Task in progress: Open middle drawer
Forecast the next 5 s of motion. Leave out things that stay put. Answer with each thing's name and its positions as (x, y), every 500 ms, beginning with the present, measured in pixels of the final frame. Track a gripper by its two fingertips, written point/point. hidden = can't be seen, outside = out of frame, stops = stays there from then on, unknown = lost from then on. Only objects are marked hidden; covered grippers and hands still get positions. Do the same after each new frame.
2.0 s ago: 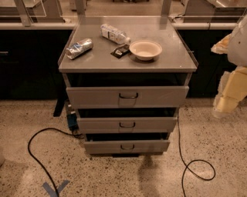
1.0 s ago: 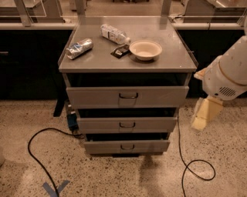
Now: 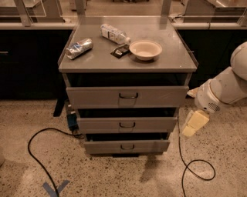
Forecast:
robot gripper: (187, 93)/(184, 136) (180, 101)/(178, 142) (174, 110)/(172, 149) (171, 114)/(168, 151) (168, 118)/(164, 154) (165, 120)/(159, 154) (161, 118)/(152, 151) (159, 119)/(149, 150) (156, 119)/(146, 149) (153, 120)/(144, 149) (150, 117)/(140, 145)

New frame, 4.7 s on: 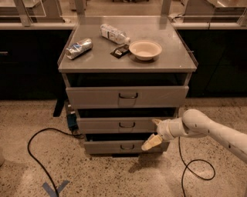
robot gripper: (152, 120)/(143, 149) (149, 116)/(139, 143) (146, 115)/(135, 140) (145, 115)/(134, 140) (144, 114)/(134, 140) (144, 113)/(133, 139) (143, 111)/(132, 138) (143, 110)/(131, 137) (143, 112)/(132, 137) (144, 113)/(132, 138) (144, 114)/(133, 139)

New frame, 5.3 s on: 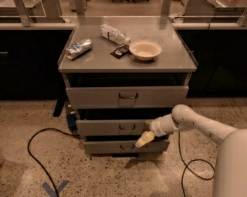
grey drawer with black handle: (127, 122) (127, 123) (127, 123) (127, 123) (127, 123) (127, 125) (127, 131) (127, 132) (127, 133) (128, 136) (128, 137)
robot gripper: (145, 122)/(136, 146) (144, 123)/(135, 147) (140, 119)/(132, 145) (137, 115)/(129, 142) (135, 114)/(127, 141) (136, 117)/(127, 144) (137, 122)/(129, 147) (138, 124)/(130, 150) (140, 130)/(132, 157) (143, 137)/(134, 164) (143, 138)/(134, 166)

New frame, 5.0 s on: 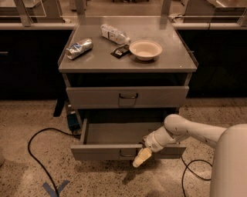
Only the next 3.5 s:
grey drawer with black handle: (128, 137) (128, 139) (128, 143) (128, 143) (128, 147) (129, 150) stops
robot gripper: (143, 138)/(134, 166) (144, 140)/(135, 168) (146, 146)/(139, 174) (145, 150)/(138, 180) (148, 157)/(141, 188) (150, 162)/(145, 195) (150, 162)/(144, 195) (150, 165)/(145, 195)

